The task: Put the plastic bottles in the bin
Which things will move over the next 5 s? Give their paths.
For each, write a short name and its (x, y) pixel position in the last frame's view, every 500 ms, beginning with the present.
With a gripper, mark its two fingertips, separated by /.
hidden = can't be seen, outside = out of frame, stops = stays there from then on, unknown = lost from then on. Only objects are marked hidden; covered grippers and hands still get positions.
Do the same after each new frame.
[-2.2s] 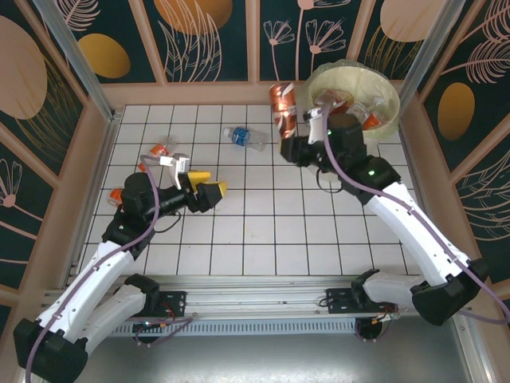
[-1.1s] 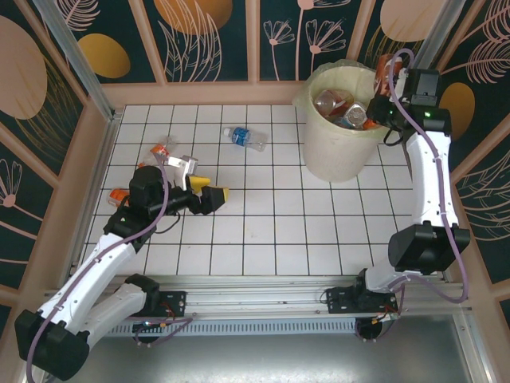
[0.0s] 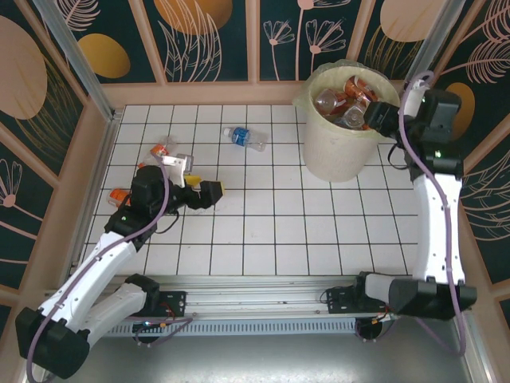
blue-labelled clear bottle: (245, 138) (245, 138) (245, 138) (245, 138) (245, 138) (245, 138) (244, 137) (241, 145) (241, 145) (245, 154) (277, 122)
robot's left gripper: (201, 178)/(222, 183) (196, 166)/(221, 158) (209, 167)/(230, 163) (200, 167)/(222, 172) (200, 172)/(222, 179) (201, 175)/(223, 181) (201, 175)/(223, 181) (199, 175)/(222, 179) (200, 175)/(216, 167) (216, 164)/(226, 155) (221, 166)/(232, 168)
robot's right gripper: (370, 108)/(387, 114) (314, 146)/(330, 143) (266, 164)/(282, 155) (247, 146)/(264, 134) (248, 139)/(265, 127) (245, 142)/(261, 130) (248, 147)/(261, 138) (244, 154)/(255, 146) (245, 155)/(257, 148) (247, 176)/(258, 169) (269, 151)/(284, 146)

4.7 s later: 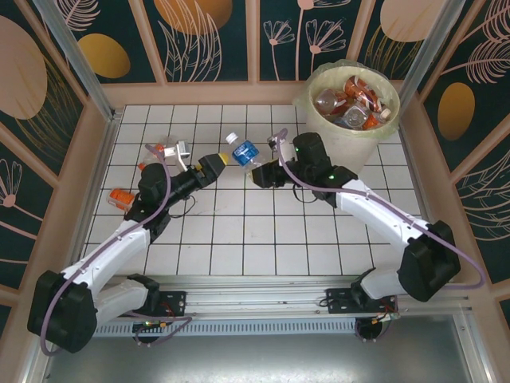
blue-labelled clear bottle: (248, 156) (297, 99) (336, 70) (340, 81) hidden (341, 86) stops
robot's left gripper: (217, 164)/(227, 157) (221, 167)/(233, 175) (218, 171)/(230, 185) (217, 172)/(229, 187) (217, 172)/(229, 187) (217, 172)/(229, 187) (217, 172)/(229, 187) (217, 172)/(229, 186) (217, 172)/(229, 186) (194, 163)/(216, 171) (176, 156)/(204, 154)
robot's right gripper: (252, 173)/(263, 167) (294, 120)/(312, 117) (330, 88)/(350, 90) (330, 98)/(352, 102) (338, 85)/(364, 91) (346, 79)/(363, 83) (336, 86)/(347, 88) (332, 84)/(341, 86) (334, 89)/(346, 91) (337, 90)/(355, 93) (304, 143)/(320, 138)

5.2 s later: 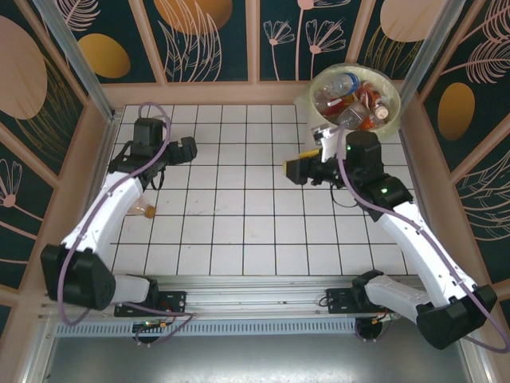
clear bottle with orange cap: hidden (157, 153) (157, 153) (156, 153) (154, 154) (152, 153) (153, 151) (155, 149) (163, 154) (205, 166) (246, 177)
robot's left gripper: (161, 150)/(190, 145) (143, 143)/(171, 140) (142, 150)/(168, 147) (147, 151)/(171, 148) (141, 153)/(167, 150) (135, 158)/(161, 155) (143, 164)/(162, 161) (148, 163)/(160, 160) (155, 168)/(167, 165) (201, 180)/(212, 177) (245, 187)/(252, 189)
robot's right gripper: (284, 164)/(299, 157) (264, 189)/(277, 180) (262, 196)/(276, 188) (262, 195)/(276, 188) (260, 198)/(274, 190) (260, 198)/(274, 191) (260, 200)/(274, 192) (260, 202)/(274, 195) (263, 193)/(279, 190) (275, 178)/(289, 185) (265, 170)/(276, 178)

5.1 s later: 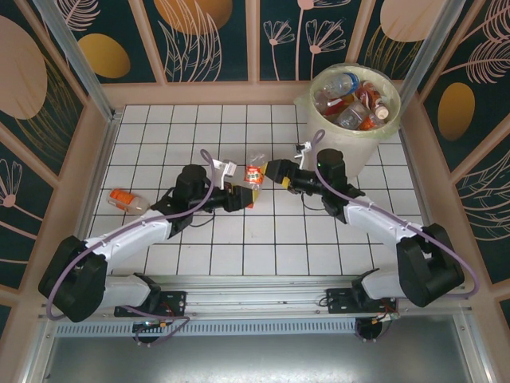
clear bottle with orange cap: (254, 179) (260, 182) (263, 183) (272, 174) (299, 149) (347, 110) (385, 80) (383, 85) (379, 87) (376, 90) (376, 93)
robot's left gripper: (249, 190)/(256, 193) (257, 195)/(264, 198) (259, 196)/(266, 199) (255, 192)/(268, 198) (232, 177)/(252, 187) (200, 180)/(226, 192) (199, 188)/(225, 198) (201, 194)/(226, 203) stops
robot's right gripper: (262, 169)/(272, 176) (255, 171)/(263, 175) (254, 172)/(262, 174) (255, 172)/(263, 174) (296, 125)/(308, 125) (364, 71)/(384, 74) (385, 66)/(405, 68) (380, 67)/(399, 66) (368, 68)/(387, 67) (369, 77)/(388, 76) (366, 79)/(394, 80)

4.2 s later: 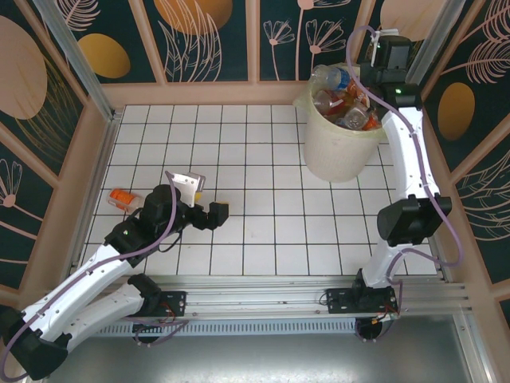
clear bottle with orange cap: (377, 88) (376, 91) (375, 94) (375, 97) (373, 99) (371, 99) (371, 100) (369, 102) stops
robot's left gripper: (201, 195)/(227, 204) (201, 195)/(227, 204) (202, 195)/(227, 204) (201, 194)/(227, 203) (201, 194)/(226, 203) (200, 194)/(226, 203) (200, 194)/(225, 203) (200, 194)/(225, 203) (198, 194)/(223, 202) (195, 195)/(220, 202) (176, 200)/(203, 195)
robot's right gripper: (372, 66)/(391, 65) (369, 79)/(395, 79) (366, 78)/(393, 79) (365, 78)/(386, 81) (359, 79)/(382, 83) (364, 78)/(381, 81) (354, 86)/(367, 87) (352, 85)/(371, 86) (322, 77)/(353, 76) (323, 83)/(351, 80) (327, 79)/(357, 78)

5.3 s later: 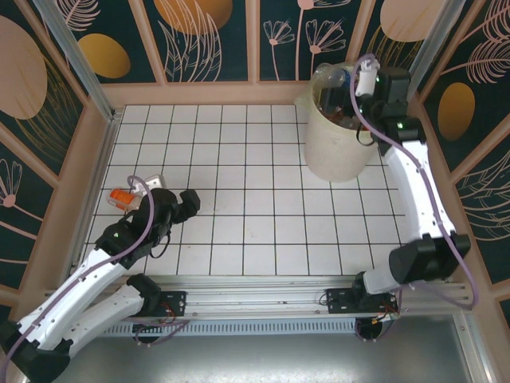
orange-labelled bottle with gold cap: (131, 203) (131, 203) (131, 203) (132, 201) (140, 198) (170, 190) (200, 181) (226, 174) (233, 171) (240, 166) (289, 128)
robot's left gripper: (163, 205)/(191, 194) (132, 211)/(154, 191) (115, 217)/(133, 195) (120, 211)/(132, 193) (124, 205)/(134, 192) (136, 198)/(144, 187) (186, 176)/(192, 168) (222, 176)/(226, 167) (227, 174)/(231, 166) (226, 174)/(234, 159) (223, 151)/(240, 149)
robot's right gripper: (325, 93)/(355, 92) (296, 143)/(319, 139) (281, 168)/(302, 161) (284, 172)/(305, 165) (287, 175)/(308, 168) (284, 184)/(302, 179) (254, 199)/(267, 195) (231, 197)/(245, 194) (232, 194)/(242, 193) (236, 192)/(242, 191) (290, 153)/(299, 153)

